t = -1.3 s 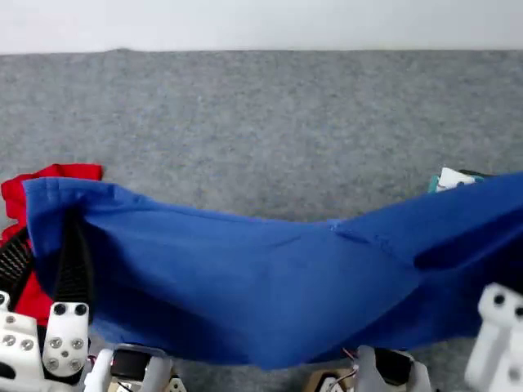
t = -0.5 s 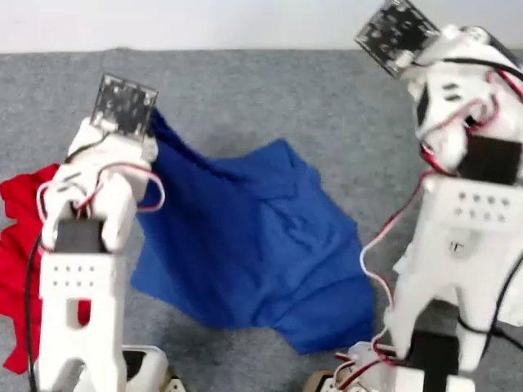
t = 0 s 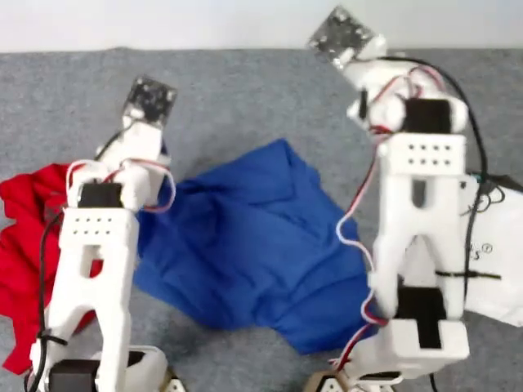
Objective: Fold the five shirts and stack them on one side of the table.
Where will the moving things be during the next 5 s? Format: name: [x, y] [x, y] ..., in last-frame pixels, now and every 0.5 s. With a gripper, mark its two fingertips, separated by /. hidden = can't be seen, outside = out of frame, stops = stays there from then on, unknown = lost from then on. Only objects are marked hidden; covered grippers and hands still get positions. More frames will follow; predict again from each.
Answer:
blue T-shirt with white print: [253, 247] [253, 247] [253, 247] [253, 247] [253, 246] [256, 233] [264, 202] [268, 183] [270, 184] [272, 199] [273, 224]
left gripper: [153, 176]/[159, 176] [154, 184]/[160, 185] [156, 193]/[162, 194] [158, 202]/[163, 203] [157, 200]/[163, 200] [156, 181]/[162, 182] [155, 139]/[160, 139] [160, 103]/[166, 103] [163, 106]/[169, 106] [163, 131]/[168, 132] [163, 172]/[169, 173]
right gripper: [369, 127]/[382, 122] [335, 143]/[348, 137] [300, 159]/[315, 152] [266, 176]/[282, 167] [278, 161]/[288, 156] [306, 130]/[312, 128] [357, 75]/[363, 73] [375, 50]/[380, 49] [376, 56]/[382, 54] [372, 91]/[378, 90] [368, 140]/[374, 138]

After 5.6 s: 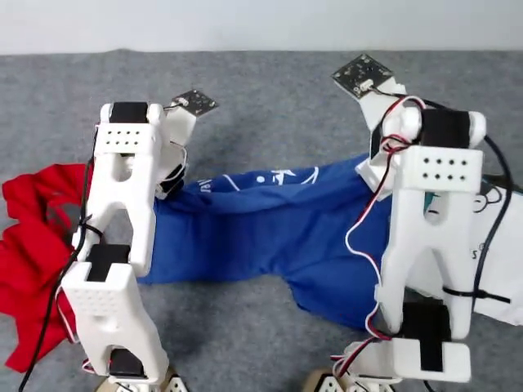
blue T-shirt with white print: [276, 235] [270, 212] [274, 227] [273, 226] [269, 219] [272, 237] [269, 240] stops
left gripper: [163, 198]/[169, 198] [163, 127]/[168, 127] [159, 172]/[164, 173] [153, 181]/[159, 182] [152, 166]/[158, 167] [152, 219]/[158, 219] [150, 224]/[156, 224] [149, 222]/[158, 222] [147, 217]/[160, 217] [136, 203]/[154, 206] [135, 199]/[153, 202]
right gripper: [368, 174]/[373, 171] [369, 136]/[375, 134] [366, 153]/[372, 150] [367, 147]/[372, 144] [369, 147]/[375, 144] [368, 199]/[373, 197] [363, 261]/[369, 258] [363, 277]/[372, 273] [367, 264]/[379, 256] [365, 244]/[379, 236] [352, 211]/[367, 204]

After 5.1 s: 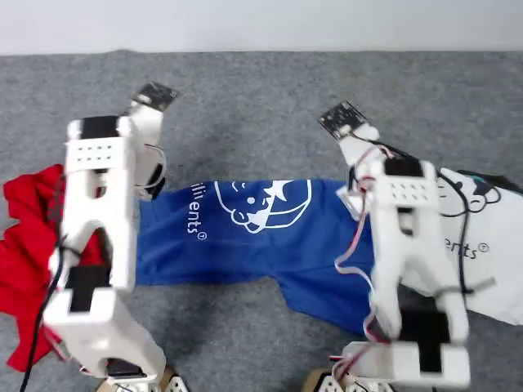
left gripper: [135, 198]/[153, 201] [150, 208]/[167, 210] [144, 171]/[154, 172] [160, 184]/[168, 185] [176, 176]/[185, 177] [191, 167]/[202, 169] [278, 232]/[286, 237] [320, 286]/[326, 298] [326, 304]/[324, 325] [321, 304]/[319, 312] [308, 277]/[310, 283]
right gripper: [349, 203]/[364, 197] [341, 194]/[357, 189] [344, 176]/[355, 173] [346, 185]/[354, 185] [368, 166]/[376, 166] [391, 147]/[399, 147] [493, 220]/[499, 225] [501, 293]/[507, 297] [499, 300]/[505, 305] stops

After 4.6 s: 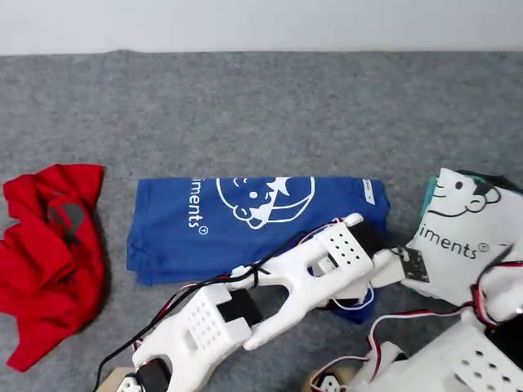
blue T-shirt with white print: [266, 237] [262, 233] [257, 229] [253, 225] stops
left gripper: [320, 303]/[318, 308] [306, 270]/[308, 277] [292, 238]/[299, 246] [278, 205]/[289, 216] [296, 229]/[303, 241] [290, 237]/[296, 248] [285, 245]/[289, 255] [275, 241]/[279, 249] [254, 231]/[260, 236] [190, 209]/[204, 214] [140, 205]/[163, 209]

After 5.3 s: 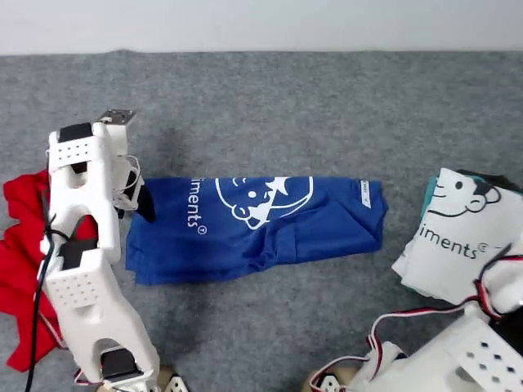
blue T-shirt with white print: [251, 225] [250, 225] [247, 224] [240, 221] [255, 219] [282, 218] [298, 218] [300, 219] [300, 219] [301, 221] [303, 229]
left gripper: [123, 218]/[152, 221] [138, 219]/[154, 221] [150, 214]/[157, 215] [155, 198]/[162, 200] [202, 189]/[208, 191] [271, 184]/[277, 187] [325, 194]/[332, 200] [290, 167]/[303, 174] [285, 193]/[296, 200] [296, 232]/[304, 238] [316, 250]/[321, 255]

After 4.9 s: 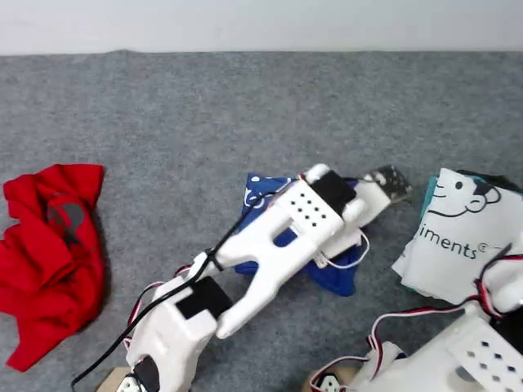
left gripper: [321, 255]/[327, 261] [293, 229]/[300, 234] [303, 239]/[309, 245] [253, 226]/[261, 231] [117, 176]/[126, 178] [75, 213]/[83, 212] [76, 216]/[84, 215] [77, 220]/[85, 218] stops
right gripper: [501, 293]/[507, 298] [501, 293]/[507, 298] [501, 293]/[507, 298] [459, 274]/[467, 277] [355, 229]/[369, 227] [346, 190]/[369, 189] [346, 194]/[367, 192] [347, 197]/[366, 196] [347, 200]/[364, 199] [348, 190]/[361, 190] [350, 181]/[358, 180]

